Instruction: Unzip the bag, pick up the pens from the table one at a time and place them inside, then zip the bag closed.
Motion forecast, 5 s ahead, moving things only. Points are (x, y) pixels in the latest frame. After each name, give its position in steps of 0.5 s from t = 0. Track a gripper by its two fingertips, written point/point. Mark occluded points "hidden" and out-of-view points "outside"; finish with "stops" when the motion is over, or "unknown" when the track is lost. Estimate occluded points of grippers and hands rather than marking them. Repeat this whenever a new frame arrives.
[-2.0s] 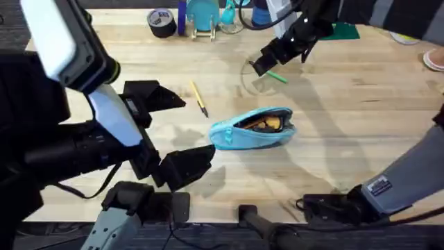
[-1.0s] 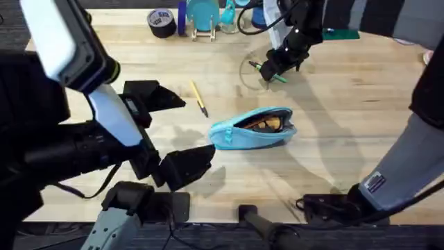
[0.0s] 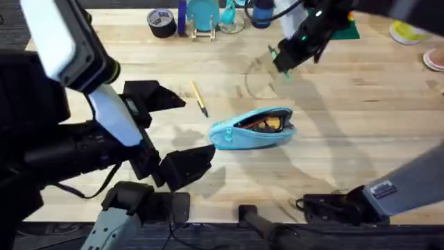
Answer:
green pen: (280, 63) (286, 61) (286, 69) (276, 91) (268, 110) (264, 116) (260, 122) (259, 116) (263, 110) (255, 124) (257, 125)
robot's right gripper: (282, 69)/(282, 68) (293, 60)/(293, 60) (302, 81)/(302, 80) (299, 104)/(299, 104) (287, 116)/(287, 115) (281, 125)/(281, 125) (278, 124)/(278, 123) (275, 120)/(275, 120) (277, 114)/(277, 113) (264, 131)/(264, 130) (272, 126)/(272, 126)

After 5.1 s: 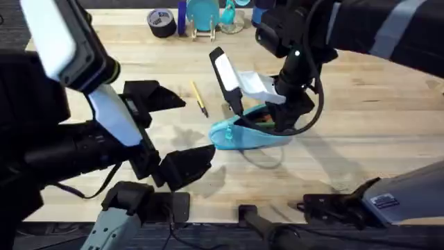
green pen: (258, 125) (262, 128) (265, 129) stops
robot's left gripper: (185, 105)/(212, 142) (185, 105)/(212, 142) (185, 105)/(212, 142) (183, 114)/(209, 149) (182, 128)/(207, 163) (182, 96)/(210, 133) (168, 79)/(203, 107) (174, 83)/(205, 86) (183, 88)/(210, 87) (176, 99)/(203, 91) (173, 92)/(202, 84)
robot's right gripper: (274, 125)/(274, 125) (275, 131)/(269, 118) (278, 139)/(265, 111) (271, 125)/(266, 91) (264, 113)/(268, 77) (264, 113)/(268, 78) (263, 112)/(268, 76) (268, 103)/(280, 68) (281, 103)/(295, 65) (283, 106)/(297, 69) (284, 106)/(298, 69)

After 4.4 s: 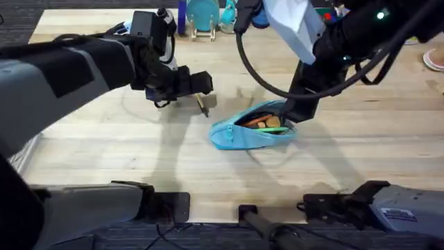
yellow pen: (199, 99) (199, 99) (199, 99) (199, 99) (196, 99) (195, 98) (200, 90) (223, 66) (272, 57) (308, 85) (289, 102)
robot's left gripper: (177, 97)/(204, 91) (174, 100)/(202, 91) (174, 99)/(202, 92) (177, 101)/(205, 95) (190, 97)/(196, 96) (194, 95)/(194, 95) (202, 93)/(202, 93) (220, 57)/(220, 57) (273, 55)/(273, 55) (302, 93)/(302, 93) (294, 110)/(294, 110)
robot's right gripper: (283, 106)/(297, 69) (284, 106)/(298, 69) (284, 106)/(298, 69) (284, 106)/(298, 69) (297, 103)/(316, 62) (340, 119)/(371, 71) (378, 135)/(424, 80) (377, 135)/(424, 80) (375, 125)/(425, 69) stops

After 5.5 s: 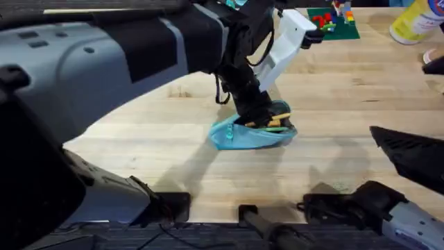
yellow pen: (269, 119) (265, 121) (261, 122) (259, 122) stops
robot's left gripper: (266, 120)/(266, 120) (258, 123)/(258, 123) (252, 110)/(264, 137) (252, 109)/(265, 136) (248, 82)/(261, 118) (210, 71)/(230, 110) (181, 65)/(207, 105) (184, 106)/(204, 146) (191, 114)/(209, 154) (189, 108)/(209, 147) (185, 103)/(204, 143)
robot's right gripper: (375, 125)/(425, 69) (375, 125)/(425, 69) (375, 125)/(425, 69) (375, 125)/(425, 69) (375, 119)/(426, 62) (367, 114)/(417, 59) (326, 87)/(367, 38) (282, 80)/(313, 41) (276, 76)/(313, 53) (275, 77)/(313, 58) (271, 97)/(304, 78)

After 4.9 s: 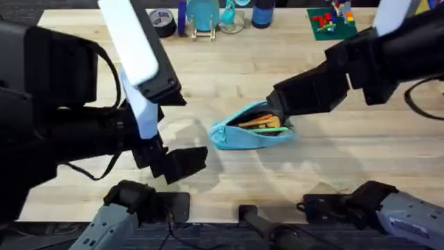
robot's left gripper: (186, 105)/(205, 145) (177, 102)/(199, 139) stops
robot's right gripper: (271, 96)/(304, 77) (264, 103)/(296, 91) (299, 101)/(336, 91) (284, 148)/(310, 136) (263, 153)/(284, 143) (241, 149)/(263, 141) (227, 153)/(253, 147) (218, 143)/(245, 140) (220, 133)/(243, 134) (212, 139)/(234, 139) (206, 134)/(228, 135)

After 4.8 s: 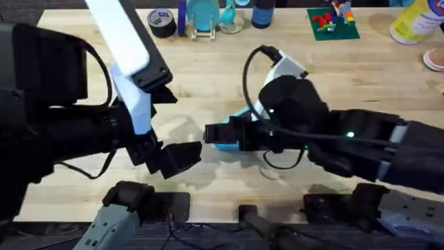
robot's left gripper: (177, 102)/(199, 139) (177, 102)/(199, 139) (177, 102)/(199, 139) (177, 102)/(199, 139) (177, 102)/(199, 139) (177, 102)/(199, 139) (180, 109)/(200, 145) (197, 111)/(210, 147) (209, 108)/(219, 142) (220, 108)/(228, 139) (226, 121)/(227, 127)
robot's right gripper: (208, 136)/(231, 137) (212, 133)/(224, 134) (218, 134)/(218, 134) (219, 124)/(219, 124) stops

